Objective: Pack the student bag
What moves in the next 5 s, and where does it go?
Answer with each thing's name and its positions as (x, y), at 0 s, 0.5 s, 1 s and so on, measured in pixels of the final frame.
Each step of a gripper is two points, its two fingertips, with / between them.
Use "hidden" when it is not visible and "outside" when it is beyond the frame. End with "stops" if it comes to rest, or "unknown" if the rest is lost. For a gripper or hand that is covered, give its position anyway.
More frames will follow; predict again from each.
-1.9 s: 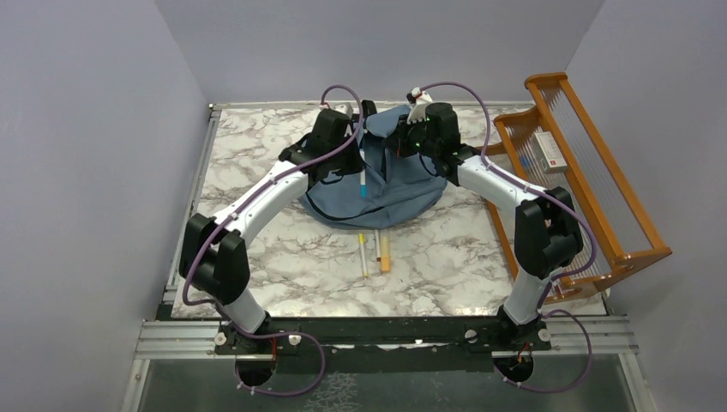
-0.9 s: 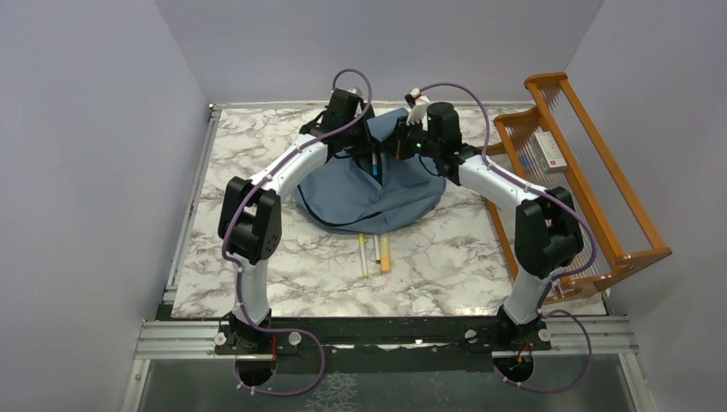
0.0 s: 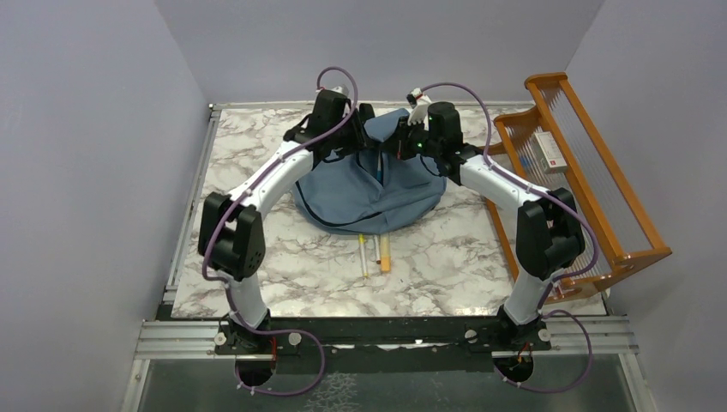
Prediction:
white marker with yellow cap: (362, 255) (362, 255) (362, 255) (362, 255) (362, 255) (363, 252) (363, 241) (357, 225) (342, 191) (359, 190) (363, 191)
robot's left gripper: (361, 148)/(372, 144) (342, 203)/(354, 200) (355, 242)/(366, 241) (354, 251)/(364, 250) (360, 253)/(368, 254) (360, 253)/(363, 253) (365, 227)/(368, 227) (359, 217)/(361, 217) (341, 181)/(343, 181) (354, 162)/(356, 162) (349, 161)/(355, 160)

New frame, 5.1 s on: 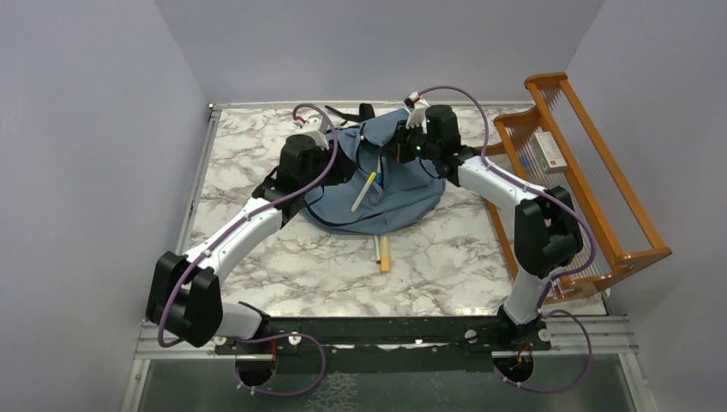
white marker with yellow cap: (363, 191) (363, 191) (363, 191) (362, 191) (368, 164) (369, 169) (369, 169) (370, 169) (374, 160) stops
robot's left gripper: (346, 166)/(357, 165) (350, 182)/(366, 190) (357, 192)/(368, 199) (362, 195)/(364, 196) (370, 169)/(372, 170) (368, 183)/(370, 183) (373, 173)/(375, 173) (370, 174)/(372, 174) (374, 157)/(377, 157) (369, 159)/(378, 158) (348, 179)/(358, 177)

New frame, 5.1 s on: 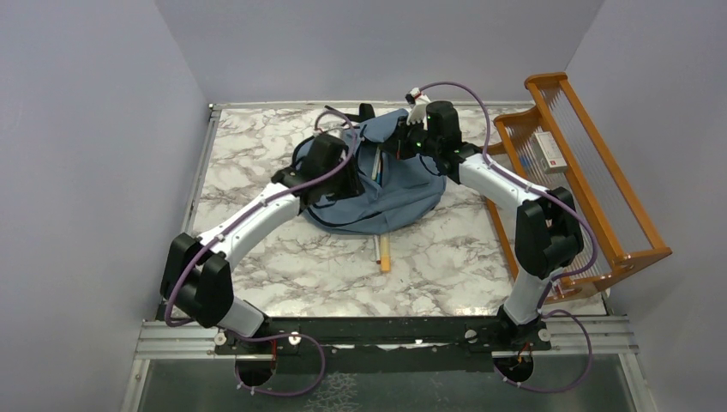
white marker with red cap: (377, 244) (377, 244) (377, 244) hidden hidden hidden (377, 240) (363, 206) (359, 186) (362, 176) (366, 165)
robot's left gripper: (352, 191)/(363, 189) (367, 234)/(379, 235) (370, 244)/(379, 245) (371, 245)/(379, 246) (367, 251)/(370, 251) (373, 250)/(375, 251) (370, 250)/(371, 252) (353, 217)/(355, 218) (356, 192)/(358, 192) (361, 180)/(363, 180) (365, 161)/(367, 160)

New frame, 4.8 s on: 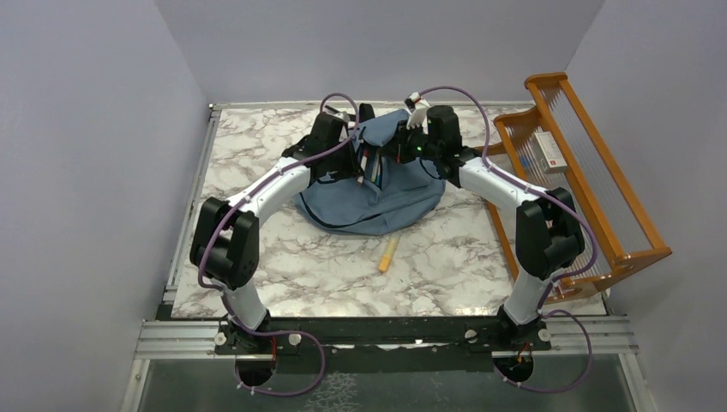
orange highlighter: (389, 253) (389, 253) (389, 253) (389, 253) (389, 253) (389, 253) (389, 253) (388, 252) (385, 251) (362, 213) (359, 194)
robot's left gripper: (361, 173)/(363, 173) (370, 152)/(372, 152) (364, 153)/(372, 152) (357, 155)/(366, 155) (373, 206)/(382, 208) (385, 245)/(395, 250) (381, 248)/(393, 254) (383, 250)/(393, 254) (383, 251)/(389, 254) (361, 217)/(367, 219) (348, 188)/(354, 188)

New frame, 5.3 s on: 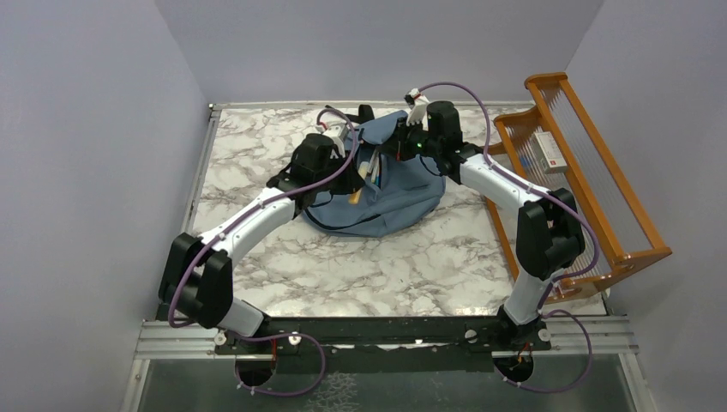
orange highlighter: (359, 183) (359, 168) (367, 159) (372, 160) (372, 163) (369, 167) stops
robot's left gripper: (358, 182)/(364, 182) (358, 169)/(364, 169) (367, 155)/(372, 154) (371, 154)/(381, 153) (360, 156)/(367, 157) (320, 150)/(329, 149) (325, 141)/(334, 140) (323, 143)/(332, 142) stops
robot's right gripper: (379, 149)/(379, 149) (379, 149)/(379, 149) (379, 151)/(379, 151) (379, 151)/(379, 151) (379, 151)/(379, 151) (367, 157)/(369, 157) (363, 160)/(373, 157) (348, 119)/(360, 115) (345, 126)/(355, 122) (346, 135)/(355, 132) (346, 138)/(351, 136)

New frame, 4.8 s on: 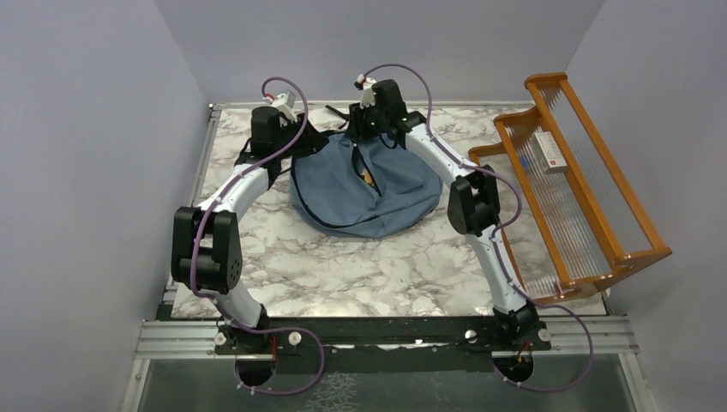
orange highlighter: (366, 170) (366, 170) (368, 171) (366, 170) (366, 170) (366, 170) (367, 171) (368, 174) (370, 182) stops
robot's left gripper: (320, 141)/(327, 139) (320, 141)/(328, 139) (322, 144)/(329, 142) (324, 147)/(331, 145) (324, 147)/(332, 146) (325, 147)/(332, 146) (325, 148)/(332, 146) (326, 148)/(333, 146) (334, 141)/(340, 139) (342, 149)/(349, 144) (347, 150)/(353, 145)
robot's right gripper: (346, 136)/(353, 134) (346, 138)/(347, 137) (346, 124)/(346, 124) (347, 131)/(351, 129) (348, 132)/(356, 129) (347, 140)/(355, 137) (351, 143)/(352, 143) (350, 140)/(352, 140) (350, 153)/(351, 152) stops

